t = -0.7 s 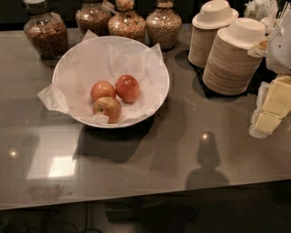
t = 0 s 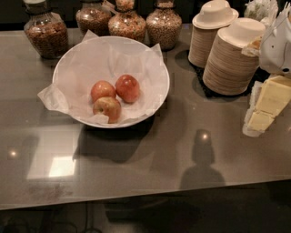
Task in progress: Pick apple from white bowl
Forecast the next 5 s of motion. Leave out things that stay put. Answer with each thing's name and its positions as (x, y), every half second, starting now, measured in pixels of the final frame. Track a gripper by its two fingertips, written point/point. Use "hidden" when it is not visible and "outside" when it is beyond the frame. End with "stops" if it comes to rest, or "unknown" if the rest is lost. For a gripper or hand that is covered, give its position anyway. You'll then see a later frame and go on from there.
robot gripper with yellow fingers: (251, 133)/(243, 52) (208, 130)/(203, 48) (177, 128)/(176, 43) (159, 125)/(161, 38) (156, 119)/(157, 32) (151, 112)/(147, 38) (145, 104)/(138, 44) (141, 101)/(130, 50) (138, 102)/(127, 56) (136, 103)/(124, 62) (136, 104)/(123, 65)

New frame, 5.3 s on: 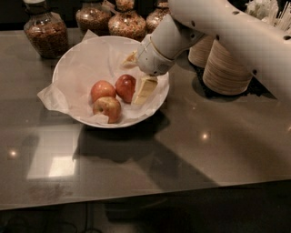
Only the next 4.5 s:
red apple: (128, 89) (128, 89) (128, 89) (128, 89) (128, 89) (128, 87) (128, 81) (127, 76) (128, 72) (132, 77)
robot gripper with yellow fingers: (136, 105)/(122, 66) (133, 107)/(118, 66) (135, 107)/(119, 68) (137, 108)/(120, 70) (135, 106)/(121, 73) (132, 103)/(121, 74) (131, 98)/(121, 68) (131, 93)/(121, 62) (132, 91)/(121, 56) (135, 96)/(126, 59)

